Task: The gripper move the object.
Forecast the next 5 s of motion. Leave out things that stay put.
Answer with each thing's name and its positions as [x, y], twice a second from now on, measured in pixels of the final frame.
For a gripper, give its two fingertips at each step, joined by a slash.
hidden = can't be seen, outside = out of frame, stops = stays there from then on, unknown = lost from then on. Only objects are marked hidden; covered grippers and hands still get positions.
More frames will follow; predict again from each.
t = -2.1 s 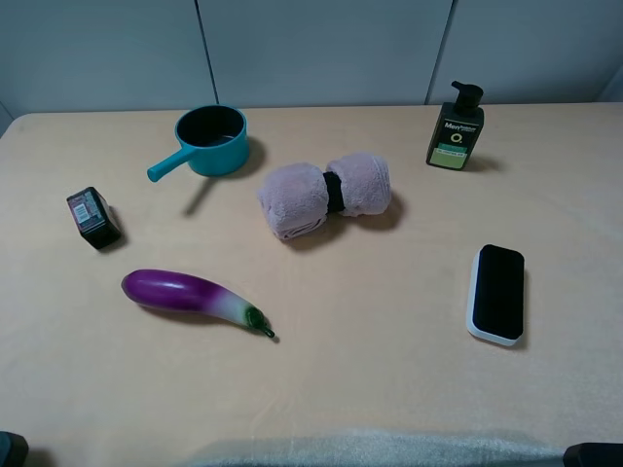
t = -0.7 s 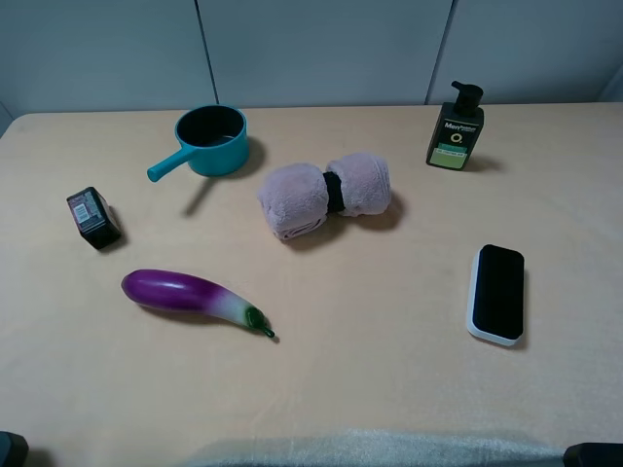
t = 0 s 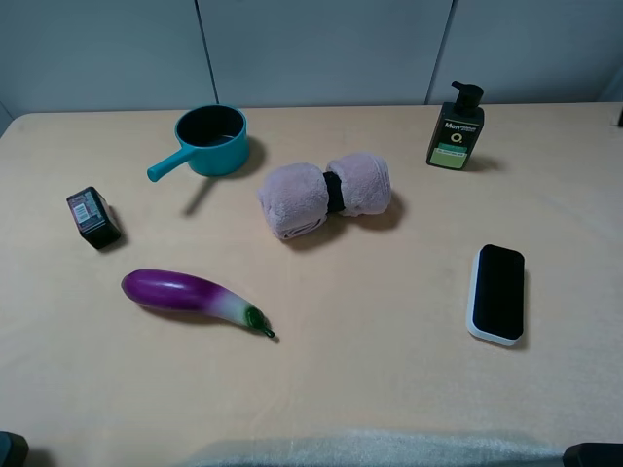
black and white board eraser: [496, 295] [496, 295] [496, 295] [496, 295] [496, 295] [496, 295] [496, 295] [496, 295] [498, 296] [500, 297] [504, 281]
black robot gripper: outside [506, 183]/[588, 207] [496, 204]/[576, 228] [477, 241]/[554, 266] [468, 257]/[543, 283] [465, 267]/[540, 292] [463, 279]/[537, 301] [461, 286]/[535, 306] [466, 289]/[531, 306] [470, 291]/[527, 305] [473, 277]/[531, 288]

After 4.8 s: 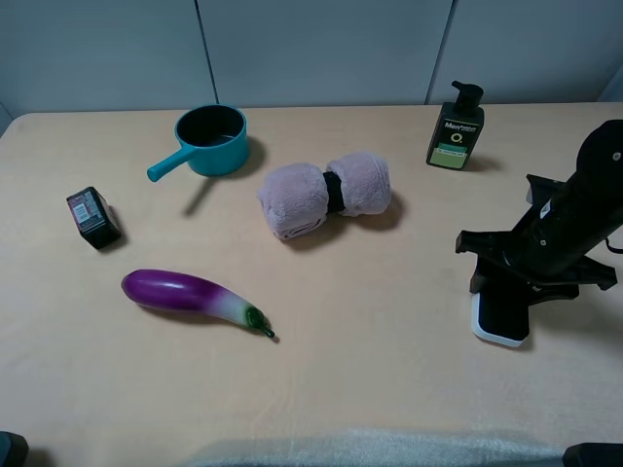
black and white board eraser: [501, 297] [508, 257] [494, 175] [461, 111] [414, 90] [370, 72] [362, 103] [353, 119] [349, 122] [343, 131] [337, 135]
black robot gripper: [471, 292]/[528, 305] [476, 255]/[535, 263] [462, 177]/[523, 179] [430, 117]/[490, 113] [388, 99]/[441, 91] [347, 83]/[394, 71] [342, 111]/[380, 97] [333, 126]/[366, 112] [336, 137]/[359, 115] [336, 150]/[352, 124] [333, 155]/[346, 127]

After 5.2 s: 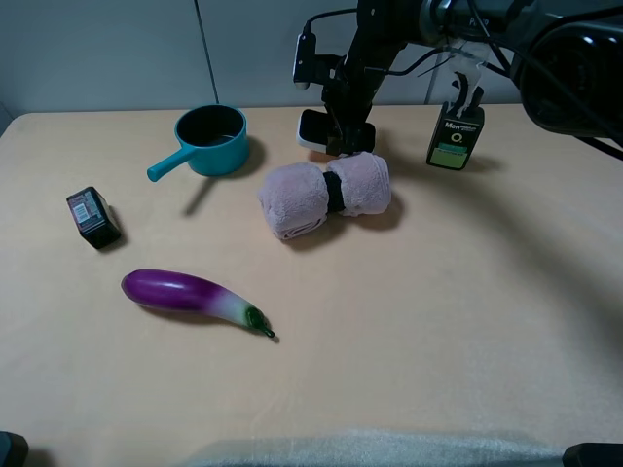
black robot gripper: [331, 154]/[345, 125] [330, 153]/[344, 123] [329, 156]/[344, 120] [326, 158]/[348, 121] [335, 141]/[367, 105] [344, 123]/[387, 88] [350, 110]/[401, 76] outside outside outside outside

